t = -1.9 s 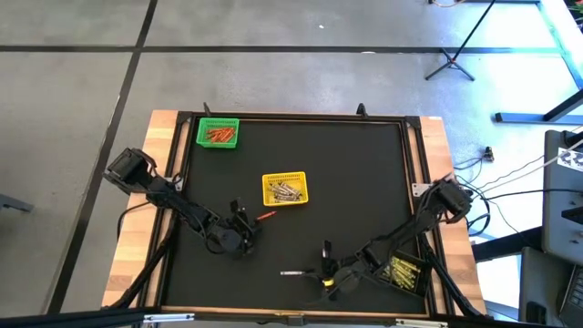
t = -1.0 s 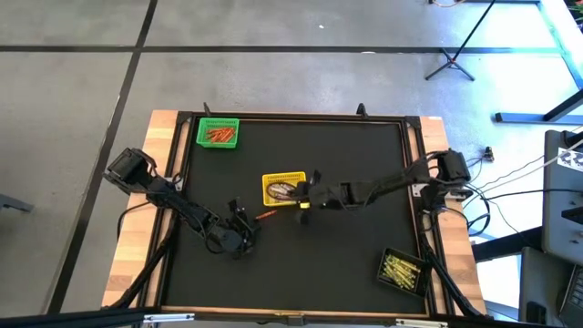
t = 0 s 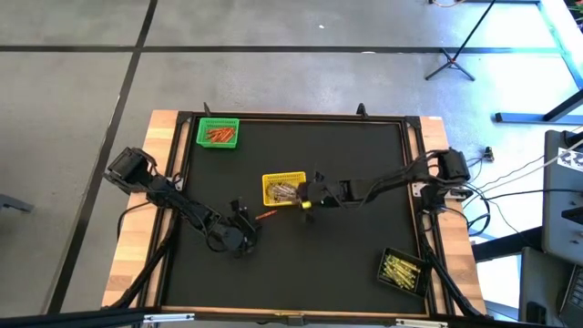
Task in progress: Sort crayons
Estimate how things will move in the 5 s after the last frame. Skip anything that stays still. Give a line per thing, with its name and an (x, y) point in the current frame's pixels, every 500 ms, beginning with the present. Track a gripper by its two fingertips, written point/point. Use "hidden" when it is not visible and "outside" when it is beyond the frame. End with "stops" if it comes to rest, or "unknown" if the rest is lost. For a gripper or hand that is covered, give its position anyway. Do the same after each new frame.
orange crayon: (265, 215) (265, 215) (265, 215) (265, 221) (264, 229) (252, 200) (232, 155) (223, 137) stops
left gripper: (255, 218)/(261, 226) (255, 217)/(260, 224) (255, 216)/(259, 222) (255, 222)/(258, 226) (256, 229)/(257, 231) (242, 201)/(243, 205) (224, 159)/(226, 162) (216, 140)/(220, 142) (217, 134)/(221, 137) (227, 146)/(233, 152) (238, 166)/(243, 175)
right gripper: (291, 195)/(292, 186) (291, 221)/(293, 212) (291, 248)/(293, 238) (289, 254)/(291, 244) stops

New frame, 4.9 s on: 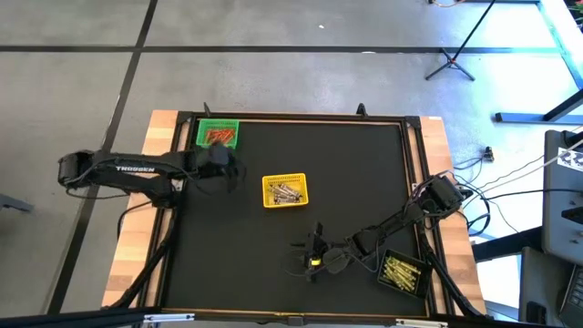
left gripper: (236, 156)/(241, 165) (248, 206)/(249, 214) (250, 255)/(248, 264) (254, 284)/(250, 292) (270, 299)/(265, 307) (280, 303)/(274, 312) stops
right gripper: (289, 252)/(291, 244) (287, 253)/(288, 244) (292, 275)/(291, 266) (302, 292)/(300, 283) (305, 298)/(304, 289) (305, 298)/(304, 290) (303, 297)/(302, 289) (303, 303)/(301, 295) (302, 311)/(300, 303) (300, 315)/(298, 307) (299, 315)/(298, 310)

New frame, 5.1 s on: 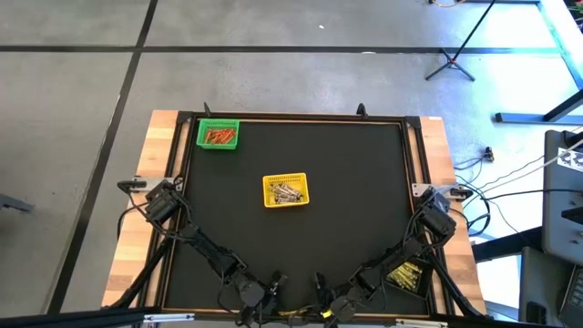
yellow crayon: (291, 313) (297, 303) (315, 288) (351, 272) (389, 268) (397, 267) (397, 267) hidden (397, 267) stops
left gripper: (281, 304)/(276, 313) (263, 295)/(258, 303) (245, 283)/(241, 292) (234, 274)/(230, 282) (233, 274)/(230, 282) (234, 274)/(230, 282) (237, 272)/(234, 280) (244, 267)/(240, 275) (249, 250)/(246, 257) (249, 218)/(247, 223) (249, 190)/(247, 193)
right gripper: (299, 314)/(298, 311) (306, 304)/(305, 301) (325, 290)/(324, 286) (361, 275)/(362, 272) (397, 272)/(399, 268) (402, 273)/(405, 267) (387, 267)/(392, 258) (346, 243)/(350, 234) (322, 217)/(323, 209) (327, 194)/(328, 188) (334, 174)/(335, 171)

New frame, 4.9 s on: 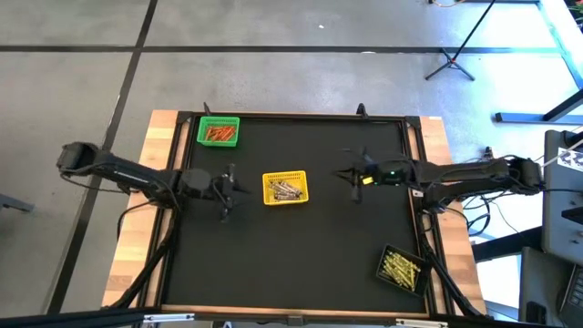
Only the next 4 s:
left gripper: (250, 190)/(248, 194) (242, 184)/(242, 190) (235, 178)/(236, 185) (229, 172)/(231, 180) (227, 169)/(230, 176) stops
right gripper: (332, 174)/(333, 170) (344, 176)/(345, 172) (355, 177)/(356, 174) (364, 179)/(365, 176) stops

